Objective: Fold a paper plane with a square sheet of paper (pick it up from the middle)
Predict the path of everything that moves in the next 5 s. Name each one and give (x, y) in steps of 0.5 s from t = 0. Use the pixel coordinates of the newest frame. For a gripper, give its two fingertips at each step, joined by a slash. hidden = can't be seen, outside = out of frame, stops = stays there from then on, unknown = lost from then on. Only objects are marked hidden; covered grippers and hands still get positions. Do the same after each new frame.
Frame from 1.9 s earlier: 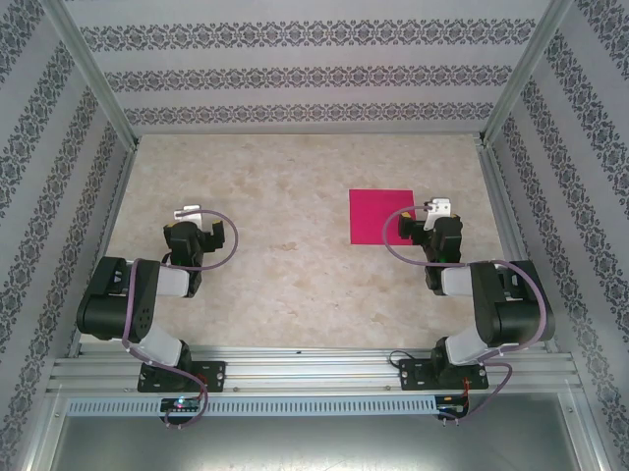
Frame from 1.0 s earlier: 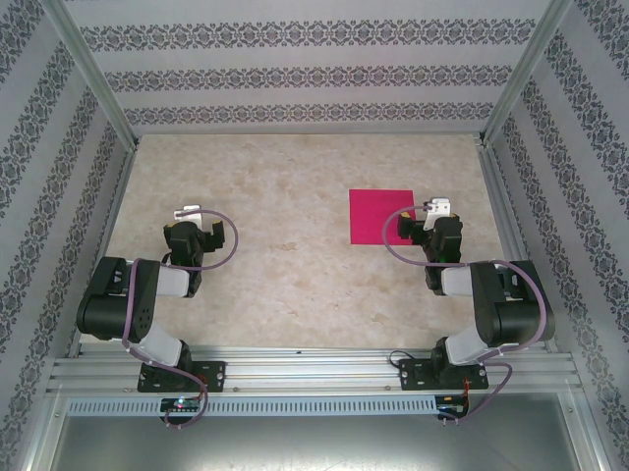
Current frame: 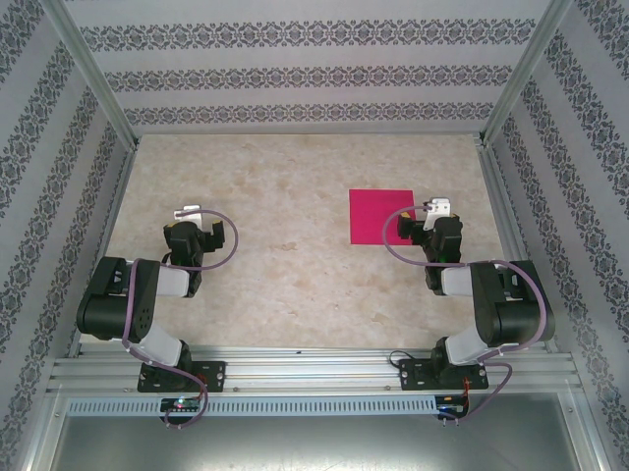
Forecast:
red square sheet of paper: (383, 217) (383, 217) (383, 217) (372, 224) (361, 231) (327, 252) stops
robot's left gripper: (180, 224)/(214, 222) (170, 213)/(206, 209) (176, 210)/(208, 194) (205, 223)/(232, 210) (215, 231)/(240, 219) (240, 247)/(264, 236) (256, 250)/(281, 243) (253, 243)/(279, 236) (236, 242)/(266, 233) stops
robot's right gripper: (407, 214)/(440, 214) (409, 199)/(444, 201) (362, 186)/(386, 199) (350, 206)/(373, 218) (326, 230)/(348, 240) (305, 242)/(328, 252) (327, 241)/(348, 252) (324, 243)/(354, 253) (313, 247)/(347, 246) (309, 252)/(342, 251) (308, 255)/(340, 256)

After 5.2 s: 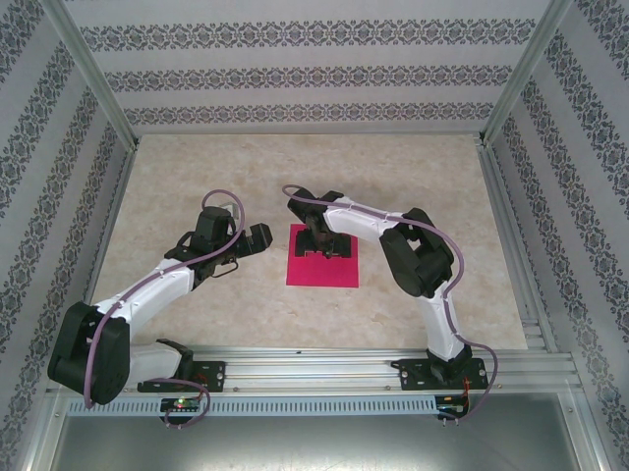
red square sheet of paper: (323, 255) (324, 255) (323, 254) (311, 235) (309, 235) (316, 242) stops
robot's left gripper: (237, 242)/(267, 234) (238, 242)/(267, 234) (237, 242)/(267, 235) (237, 238)/(267, 230) (249, 237)/(277, 229) (258, 244)/(285, 234) (261, 243)/(287, 233) (264, 242)/(289, 232) stops
robot's right gripper: (308, 255)/(340, 256) (312, 255)/(338, 256) (316, 254)/(332, 254) (305, 234)/(316, 238) (305, 233)/(316, 242) (321, 238)/(334, 246) (328, 241)/(342, 248) (326, 243)/(344, 249) stops

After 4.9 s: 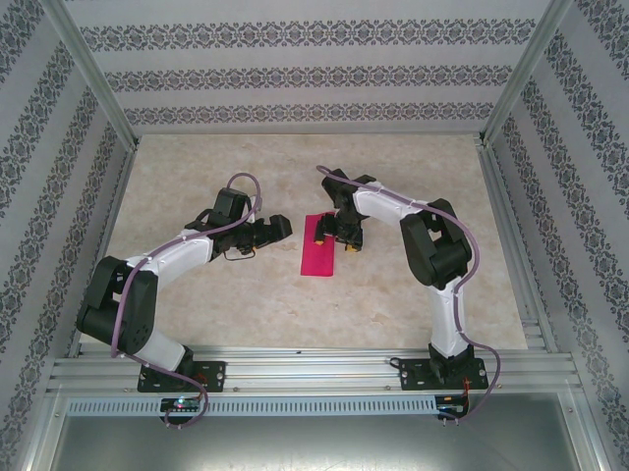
robot's left gripper: (266, 241)/(290, 231) (271, 242)/(291, 233) (278, 240)/(293, 234) (278, 241)/(294, 235) (283, 241)/(298, 234) (302, 233)/(303, 233) (311, 241)/(311, 241) stops
robot's right gripper: (323, 243)/(347, 249) (324, 245)/(347, 250) (323, 244)/(347, 250) (324, 244)/(347, 250) (324, 244)/(348, 250) (324, 244)/(348, 250) (324, 244)/(348, 250) (323, 243)/(347, 249) (326, 219)/(327, 219) (324, 238)/(324, 238) (330, 245)/(330, 245)

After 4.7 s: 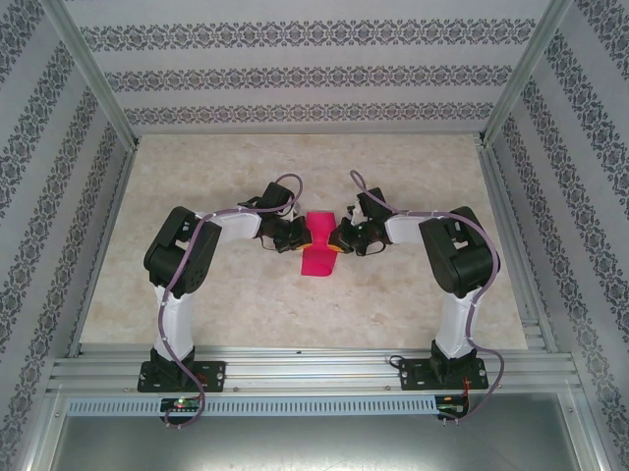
robot's right gripper: (329, 245)/(329, 245) (331, 245)/(331, 245) (328, 246)/(328, 246) (331, 251)/(331, 251) (330, 260)/(330, 260) (329, 257)/(329, 258) (328, 271)/(328, 272) (328, 275)/(329, 275) (332, 252)/(333, 253) (328, 236)/(328, 236) (334, 242)/(334, 242)

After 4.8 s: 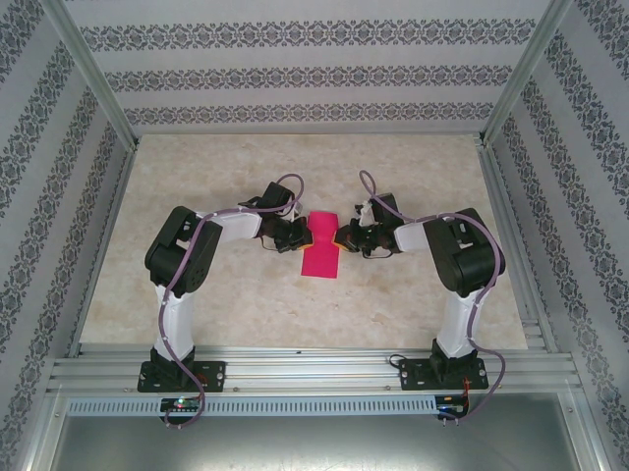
robot's right gripper: (333, 241)/(333, 242) (330, 228)/(330, 228) (332, 236)/(332, 236) (331, 221)/(331, 221) (334, 228)/(334, 228) (335, 219)/(335, 219) (335, 219)/(335, 219) (336, 220)/(336, 220) (338, 215)/(339, 215) (339, 220)/(339, 220) (340, 223)/(340, 223)

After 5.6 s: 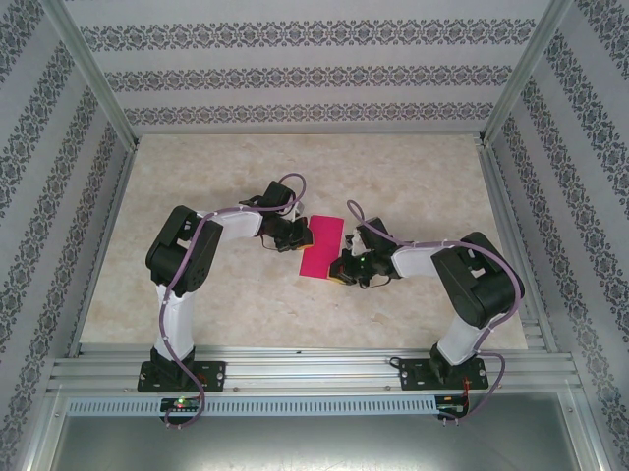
red square sheet of paper: (321, 247) (321, 247) (321, 256) stops
robot's left gripper: (312, 246)/(312, 246) (312, 246)/(312, 246) (311, 255)/(312, 255) (301, 256)/(305, 255) (293, 252)/(297, 249) (296, 251)/(303, 246) (296, 255)/(304, 250) (298, 257)/(306, 251) (301, 257)/(311, 250) stops
robot's right gripper: (329, 276)/(329, 276) (326, 261)/(327, 261) (329, 272)/(330, 273) (334, 253)/(342, 256) (337, 251)/(349, 255) (328, 254)/(340, 258) (324, 262)/(336, 266) stops

